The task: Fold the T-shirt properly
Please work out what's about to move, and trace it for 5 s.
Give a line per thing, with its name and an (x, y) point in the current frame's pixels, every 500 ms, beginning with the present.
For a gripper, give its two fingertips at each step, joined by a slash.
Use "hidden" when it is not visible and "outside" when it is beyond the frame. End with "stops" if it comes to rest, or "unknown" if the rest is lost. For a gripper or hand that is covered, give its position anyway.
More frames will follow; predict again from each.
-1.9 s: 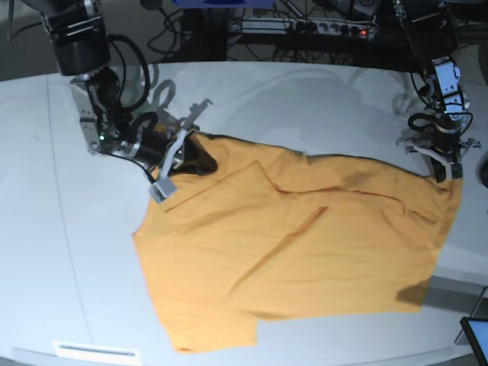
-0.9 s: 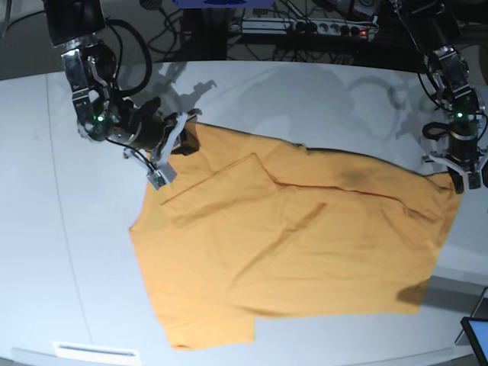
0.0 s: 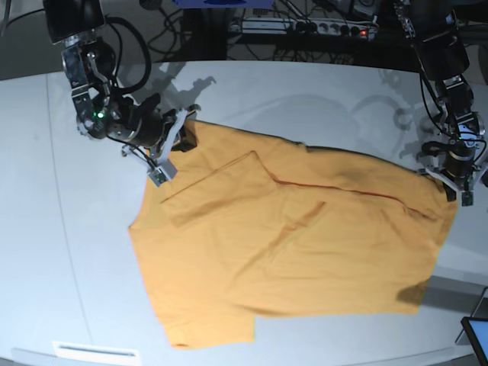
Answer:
orange T-shirt: (281, 235) (280, 234) (280, 233) (282, 231) (283, 229) (283, 228) (283, 228) (284, 227) (288, 223) (291, 215) (296, 203)
robot's left gripper: (448, 197)/(448, 197) (437, 200)/(436, 200) (440, 186)/(440, 186) (450, 159)/(450, 159) (477, 188)/(477, 188) (457, 201)/(457, 201) (424, 212)/(424, 212) (430, 190)/(430, 190) (441, 174)/(441, 174) (440, 159)/(440, 159) (445, 140)/(444, 140)
robot's right gripper: (188, 142)/(188, 142) (188, 139)/(188, 139) (189, 135)/(189, 135) (189, 135)/(189, 135) (189, 134)/(189, 134) (189, 134)/(189, 134) (189, 134)/(189, 134) (189, 134)/(189, 134) (189, 133)/(189, 133) (188, 127)/(188, 128) (174, 118)/(174, 118)

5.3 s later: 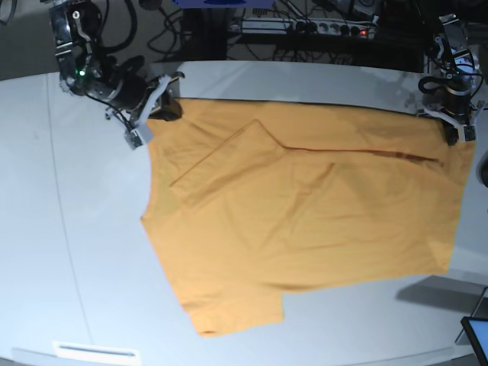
orange T-shirt: (294, 201) (293, 194) (291, 190) (291, 189) (288, 184) (287, 184) (287, 183) (286, 183) (286, 183) stops
robot's left gripper: (444, 138)/(444, 138) (442, 129)/(442, 129) (449, 123)/(449, 123) (446, 118)/(446, 118) (443, 111)/(443, 111) (456, 99)/(456, 99) (475, 130)/(475, 130) (457, 125)/(457, 125) (452, 120)/(452, 120) (451, 112)/(451, 111) (461, 106)/(461, 106)
robot's right gripper: (173, 110)/(173, 110) (173, 98)/(173, 98) (169, 96)/(169, 96) (166, 93)/(166, 93) (150, 88)/(150, 88) (150, 88)/(150, 88) (147, 89)/(147, 89) (147, 89)/(147, 89) (147, 88)/(147, 89) (146, 86)/(146, 86) (137, 85)/(136, 85)

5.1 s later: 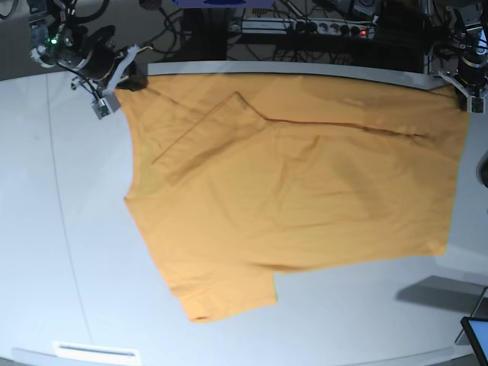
robot's left gripper: (462, 106)/(461, 106) (464, 110)/(463, 110) (474, 120)/(474, 120) (474, 123)/(474, 123) (475, 123)/(474, 123) (465, 128)/(465, 128) (410, 150)/(410, 150) (389, 123)/(389, 123) (367, 126)/(367, 125) (363, 123)/(363, 123) (362, 117)/(362, 117)
robot's right gripper: (137, 85)/(136, 85) (136, 85)/(136, 85) (128, 87)/(128, 87) (134, 86)/(123, 90) (128, 88)/(128, 88) (127, 108)/(127, 108) (127, 118)/(126, 118) stops

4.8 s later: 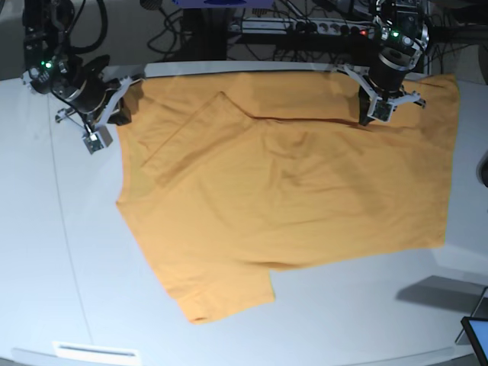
robot's left gripper: (361, 118)/(361, 118) (364, 123)/(364, 123) (366, 130)/(365, 130) (370, 143)/(370, 143) (398, 161)/(398, 161) (394, 112)/(393, 112) (421, 106)/(421, 106) (438, 100)/(438, 100) (450, 113)/(450, 113) (452, 121)/(452, 121) (449, 108)/(449, 108)
robot's right gripper: (126, 121)/(126, 121) (126, 121)/(126, 121) (126, 121)/(126, 121) (126, 121)/(126, 121) (126, 121)/(126, 121) (127, 117)/(127, 117) (146, 105)/(146, 105) (146, 105)/(145, 105) (146, 107)/(145, 107) (139, 129)/(138, 129) (141, 125)/(141, 125)

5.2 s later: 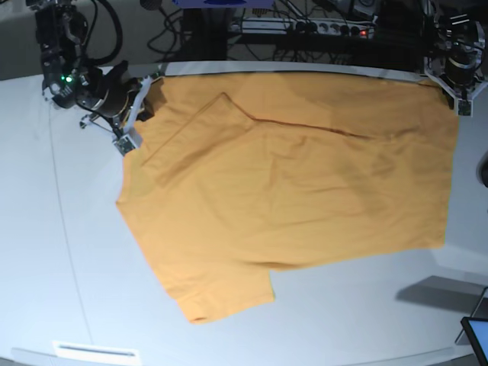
robot's left gripper: (450, 105)/(449, 105) (442, 105)/(442, 105) (443, 102)/(442, 102) (446, 101)/(446, 101) (446, 101)/(446, 101) (446, 102)/(446, 102) (455, 96)/(455, 96) (467, 106)/(460, 104) outside/(476, 134) outside/(481, 149) outside/(478, 156)
robot's right gripper: (150, 114)/(149, 115) (160, 114)/(159, 114) (156, 108)/(156, 108) (155, 100)/(155, 101) (155, 98)/(155, 98) (151, 93)/(150, 93) (151, 95)/(151, 95) (135, 101)/(135, 101) (125, 140)/(114, 144) (119, 178)/(107, 186) (117, 211)/(105, 217)

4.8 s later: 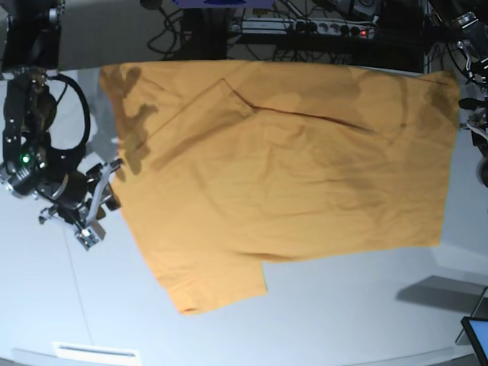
robot's left gripper: outside/(484, 151) outside/(477, 164) outside/(482, 188) outside/(482, 186) outside/(468, 192) outside/(468, 194) outside/(470, 193) outside/(470, 193) outside/(470, 193) outside/(469, 187) outside/(469, 186)
robot's right gripper: (115, 205)/(103, 212) (124, 225)/(112, 231) (135, 238)/(124, 243) (154, 250)/(143, 255) (147, 249)/(137, 254) (155, 255)/(145, 259) (162, 250)/(151, 255) (147, 256)/(136, 261) (146, 255)/(135, 260) (150, 250)/(136, 256) (156, 248)/(146, 253)

